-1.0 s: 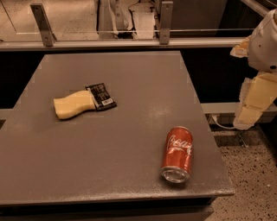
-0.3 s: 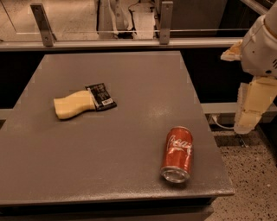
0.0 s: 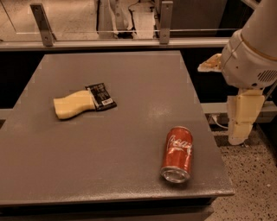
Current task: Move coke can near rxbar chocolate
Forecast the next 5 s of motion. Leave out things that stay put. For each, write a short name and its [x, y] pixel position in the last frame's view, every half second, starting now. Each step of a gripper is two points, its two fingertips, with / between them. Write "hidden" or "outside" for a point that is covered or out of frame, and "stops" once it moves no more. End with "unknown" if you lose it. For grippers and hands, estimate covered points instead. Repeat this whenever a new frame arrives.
red coke can: [177, 155] [177, 155] [177, 155] [177, 155] [177, 155] [174, 154] [167, 152] [166, 152] [166, 153] [169, 132] [169, 105]
robot gripper: [199, 70]/[235, 143] [180, 79]/[229, 154] [174, 82]/[226, 153] [163, 96]/[216, 157] [151, 111]/[205, 161] [146, 123]/[194, 162] [154, 133]/[182, 156] [154, 133]/[181, 157] [154, 133]/[181, 157] [158, 116]/[184, 136] [160, 90]/[184, 108]

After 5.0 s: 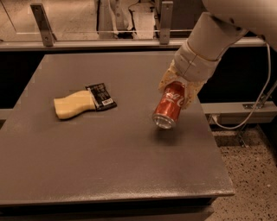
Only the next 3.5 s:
red coke can: [169, 105] [153, 90] [138, 87] [127, 90] [124, 92] stops
robot gripper: [160, 90]/[184, 108] [145, 77]/[166, 94] [132, 73]/[150, 92] [121, 76]/[138, 95] [118, 77]/[135, 97] [117, 77]/[134, 97] [111, 68]/[140, 99] [106, 58]/[147, 102]

